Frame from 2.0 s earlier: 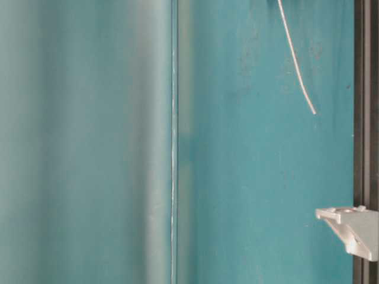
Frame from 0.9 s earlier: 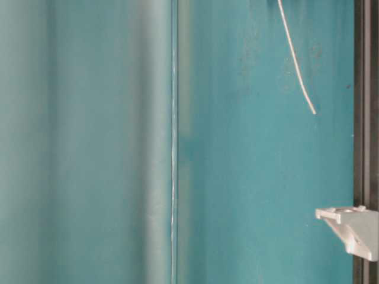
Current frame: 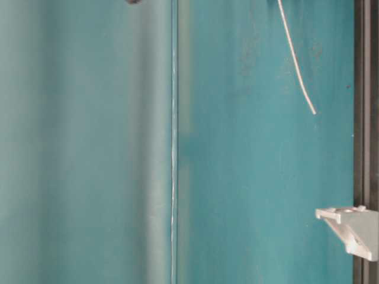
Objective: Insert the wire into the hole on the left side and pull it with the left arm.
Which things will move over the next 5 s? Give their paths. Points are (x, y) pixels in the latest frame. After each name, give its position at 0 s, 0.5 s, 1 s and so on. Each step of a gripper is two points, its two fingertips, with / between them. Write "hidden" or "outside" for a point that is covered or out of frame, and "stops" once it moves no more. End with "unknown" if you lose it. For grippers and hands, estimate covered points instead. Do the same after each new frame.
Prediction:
thin white wire: (294, 58) (294, 58) (294, 58) (294, 60) (294, 62) (290, 64) (265, 65) (240, 67) (218, 65) (219, 53) (221, 40)
right gripper: (134, 2)/(154, 0) (188, 31)/(208, 13) (228, 40)/(249, 22) (251, 43)/(267, 31) (274, 47)/(283, 40) (288, 50)/(293, 47) (263, 49)/(268, 47) (238, 48)/(243, 46) (216, 43)/(221, 41) (220, 24)/(225, 23) (224, 4)/(229, 4)
left gripper: outside outside (187, 262)/(210, 283) (188, 261)/(212, 282) (190, 260)/(214, 281) (189, 259)/(214, 280) (177, 259)/(200, 280) (164, 259)/(186, 281) (157, 260)/(177, 281) (178, 265)/(199, 282) (199, 271)/(221, 283)

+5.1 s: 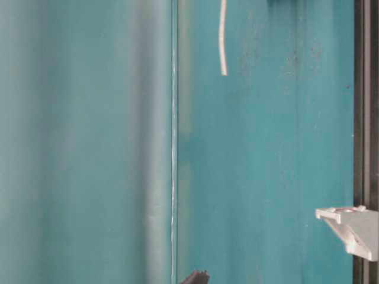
thin white wire: (221, 37) (294, 47) (324, 68) (331, 80) (336, 85) (341, 90) (341, 93) (341, 97) (340, 102) (342, 115) (344, 129)
right gripper: (225, 0)/(230, 0) (296, 8)/(302, 8) (328, 29)/(334, 29) (336, 44)/(342, 45) (341, 50)/(347, 51) (347, 56)/(353, 57) (348, 60)/(354, 61) (349, 63)/(355, 65) (348, 69)/(354, 71) (349, 81)/(355, 83) (351, 95)/(357, 97)
left gripper: (204, 273)/(226, 283) outside outside outside outside (295, 266)/(332, 283) (302, 270)/(340, 283) (306, 271)/(345, 283) (307, 270)/(346, 283) stops

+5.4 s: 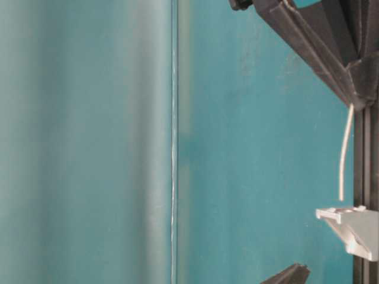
thin white wire: (345, 141) (345, 153) (345, 163) (343, 186) (342, 210) (342, 227) (341, 231) (341, 230) (342, 227) (342, 225) (342, 233)
right gripper: (352, 106)/(358, 108) (352, 116)/(358, 119) (352, 126)/(358, 129) (351, 149)/(357, 152) (350, 171)/(356, 175) (349, 189)/(355, 193) (348, 193)/(354, 197) (348, 195)/(354, 199) (348, 196)/(355, 199) (342, 194)/(356, 201) (320, 185)/(361, 205)
left gripper: (305, 267)/(344, 283) (305, 267)/(344, 283) (305, 267)/(344, 283) (304, 265)/(344, 283) (303, 263)/(343, 283) (303, 262)/(343, 283) (318, 248)/(359, 278) (327, 245)/(360, 271) (332, 250)/(351, 263) (336, 255)/(343, 257) (340, 270)/(347, 272)

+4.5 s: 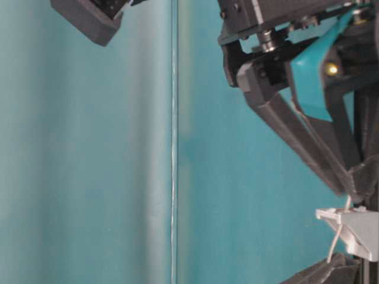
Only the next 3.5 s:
thin white wire: (342, 225) (342, 233) (345, 234) (346, 235) (345, 235) (345, 235) (342, 232) (342, 220)
right gripper: (342, 193)/(356, 201) (319, 185)/(361, 205) (319, 183)/(360, 204) (318, 182)/(360, 203) (318, 182)/(359, 203) (318, 182)/(359, 203) (316, 174)/(359, 193) (280, 147)/(321, 162)
left gripper: (336, 255)/(343, 257) (340, 270)/(347, 272) outside outside outside outside outside outside

